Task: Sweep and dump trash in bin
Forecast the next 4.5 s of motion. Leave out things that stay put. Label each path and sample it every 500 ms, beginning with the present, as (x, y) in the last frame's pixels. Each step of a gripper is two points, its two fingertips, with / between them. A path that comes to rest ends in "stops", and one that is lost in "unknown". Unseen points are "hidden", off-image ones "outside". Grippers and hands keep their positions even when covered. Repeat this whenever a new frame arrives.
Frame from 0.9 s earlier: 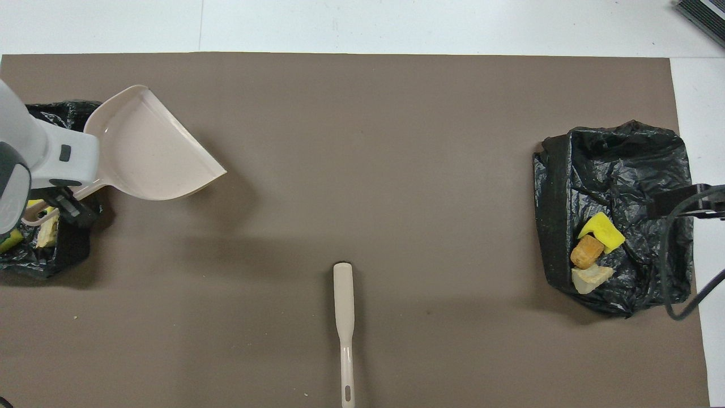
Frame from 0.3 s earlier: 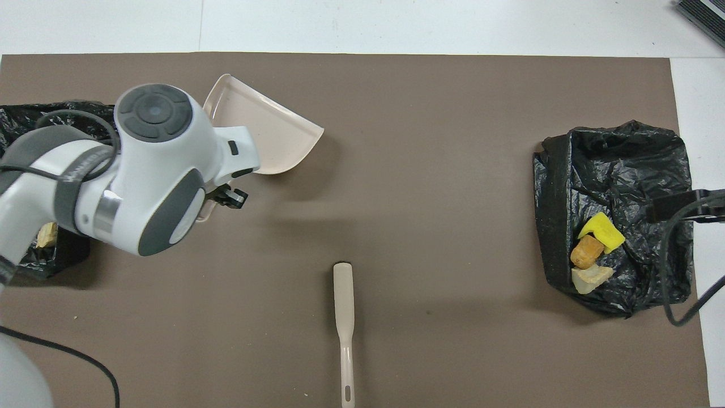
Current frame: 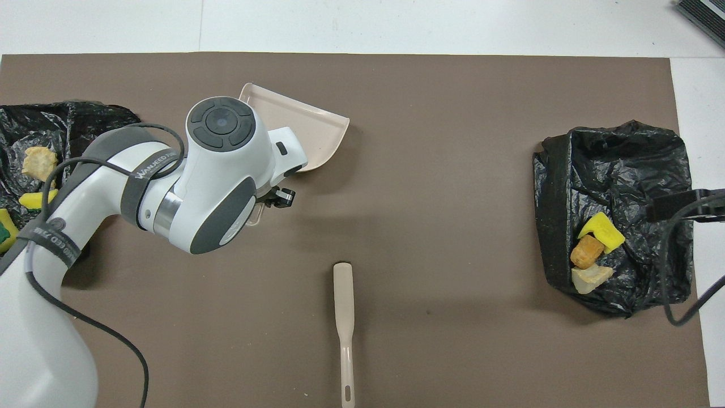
beige dustpan: (289, 133) (310, 124) (325, 128) (340, 142) (342, 148) stops
robot's left gripper: (266, 201)/(251, 196) (312, 190)/(297, 189) (330, 190)/(316, 191) (347, 203)/(333, 204) (353, 207)/(326, 208) (308, 188)/(263, 193) (198, 178)/(143, 179) (99, 158)/(33, 159) (40, 179)/outside (39, 188)/outside

